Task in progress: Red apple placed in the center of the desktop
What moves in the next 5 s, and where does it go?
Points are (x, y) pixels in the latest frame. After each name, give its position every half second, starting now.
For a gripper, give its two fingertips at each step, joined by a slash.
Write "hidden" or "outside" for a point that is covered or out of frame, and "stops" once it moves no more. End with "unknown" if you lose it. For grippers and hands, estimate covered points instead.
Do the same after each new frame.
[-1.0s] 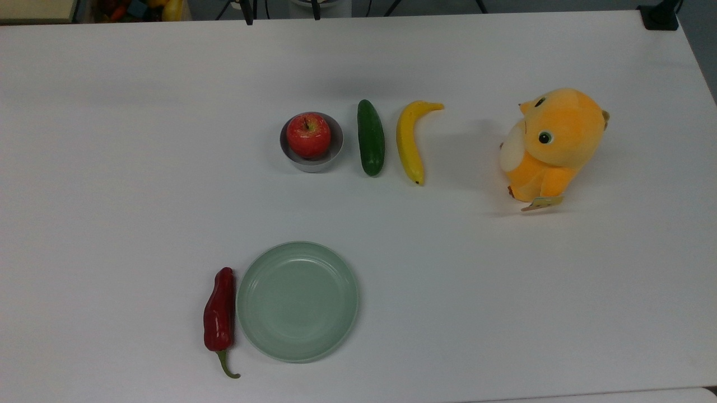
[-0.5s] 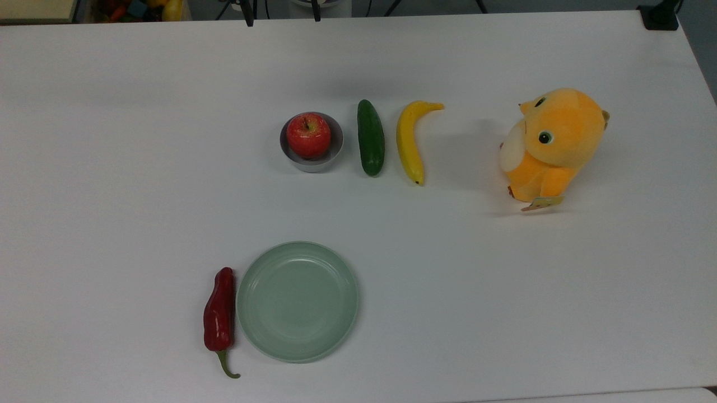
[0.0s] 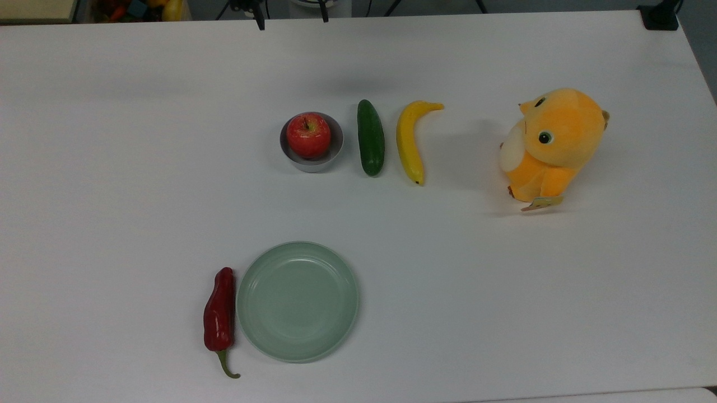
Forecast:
red apple: (309, 135) (309, 135) (309, 135) (310, 136) (309, 138) (308, 136) (296, 96) (250, 84) (209, 118) (212, 168) (216, 190)
gripper: (264, 25)/(322, 17) (289, 64)/(341, 56) (296, 103)/(344, 95) (291, 137)/(338, 130) (290, 142)/(330, 137) (289, 140)/(329, 135) (275, 99)/(320, 94) (228, 72)/(278, 68) (185, 127)/(232, 120) (190, 181)/(234, 173) (196, 199)/(239, 192)

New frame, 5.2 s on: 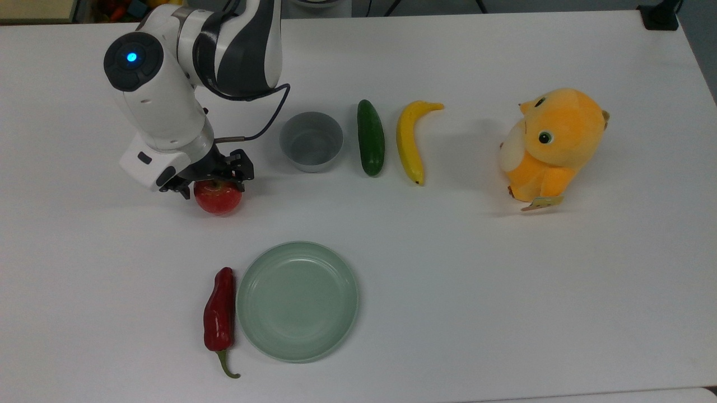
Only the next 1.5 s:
gripper: (192, 197)/(241, 190) (180, 151)/(236, 151) (200, 17)/(260, 22) outside

